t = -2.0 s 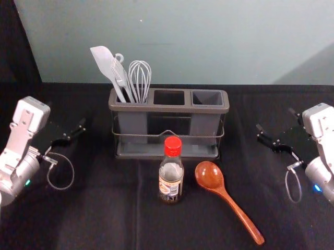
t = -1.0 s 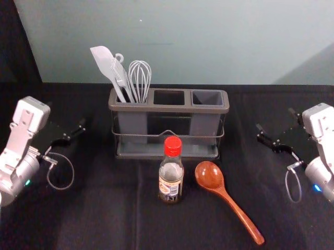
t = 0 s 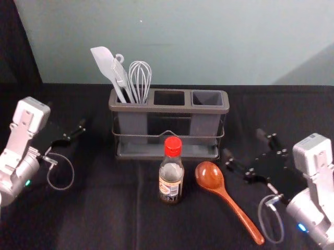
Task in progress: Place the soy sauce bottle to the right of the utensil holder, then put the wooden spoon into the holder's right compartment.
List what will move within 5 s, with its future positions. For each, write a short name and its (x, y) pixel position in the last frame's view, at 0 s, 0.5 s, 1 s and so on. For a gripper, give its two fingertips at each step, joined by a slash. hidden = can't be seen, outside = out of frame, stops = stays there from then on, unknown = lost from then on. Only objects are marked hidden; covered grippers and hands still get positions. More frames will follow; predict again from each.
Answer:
soy sauce bottle with red cap: (171, 171) (171, 171) (171, 171) (171, 171) (172, 170) (182, 166) (213, 159) (253, 147) (255, 133) (248, 120) (242, 118)
robot's right gripper: (228, 152)/(259, 133) (187, 163)/(217, 141) (157, 153)/(187, 133) (149, 149)/(176, 129) (159, 145)/(173, 135) (170, 138)/(183, 130) (209, 132)/(222, 124) (252, 120)/(265, 113) (256, 106)/(268, 101) (245, 93)/(256, 88) (241, 90)/(253, 86)

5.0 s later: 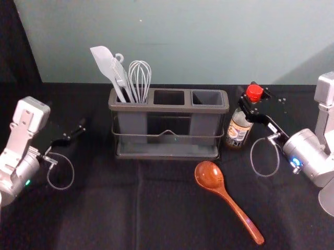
soy sauce bottle with red cap: (242, 118) (240, 119) (239, 122) (237, 123) stops
robot's right gripper: (241, 90)/(253, 86) (239, 92)/(250, 88) (238, 94)/(249, 91) (239, 91)/(260, 84) (240, 85)/(273, 71) (212, 138)/(243, 121) (200, 168)/(230, 152) (201, 168)/(230, 151) (198, 174)/(226, 157) (202, 176)/(228, 157) (197, 179)/(222, 162)

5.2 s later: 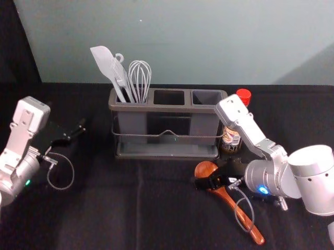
wooden spoon: (226, 197) (226, 197) (226, 197) (226, 197) (225, 196) (229, 180) (235, 156) (242, 132) (246, 124) (247, 125) (249, 115)
robot's right gripper: (196, 181)/(221, 164) (195, 183)/(220, 165) (195, 183)/(219, 165) (194, 185)/(218, 167) (196, 184)/(217, 169) (196, 172)/(218, 155) (212, 130)/(238, 111) (218, 110)/(246, 87) (223, 110)/(253, 87) stops

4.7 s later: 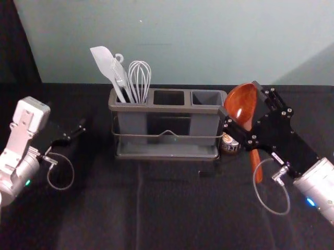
wooden spoon: (247, 124) (251, 108) (233, 60) (218, 35) (214, 40) (210, 45) (209, 62) (207, 77) (205, 82) (203, 87) (197, 91)
robot's right gripper: (223, 109)/(253, 87) (228, 90)/(259, 68) (211, 44)/(240, 21) (195, 20)/outside (193, 16)/outside (195, 27)/(223, 8) (195, 43)/(222, 26) (192, 58)/(218, 42) (192, 66)/(217, 50) (189, 71)/(214, 54) (187, 74)/(215, 54)

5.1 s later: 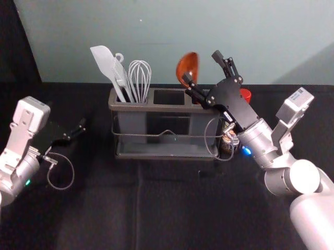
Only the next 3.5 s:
robot's right gripper: (187, 74)/(216, 54) (188, 62)/(219, 40) (216, 20)/outside (268, 17)/outside (276, 62)/(310, 44) (267, 92)/(297, 74) (262, 100)/(291, 83) (262, 100)/(291, 83)

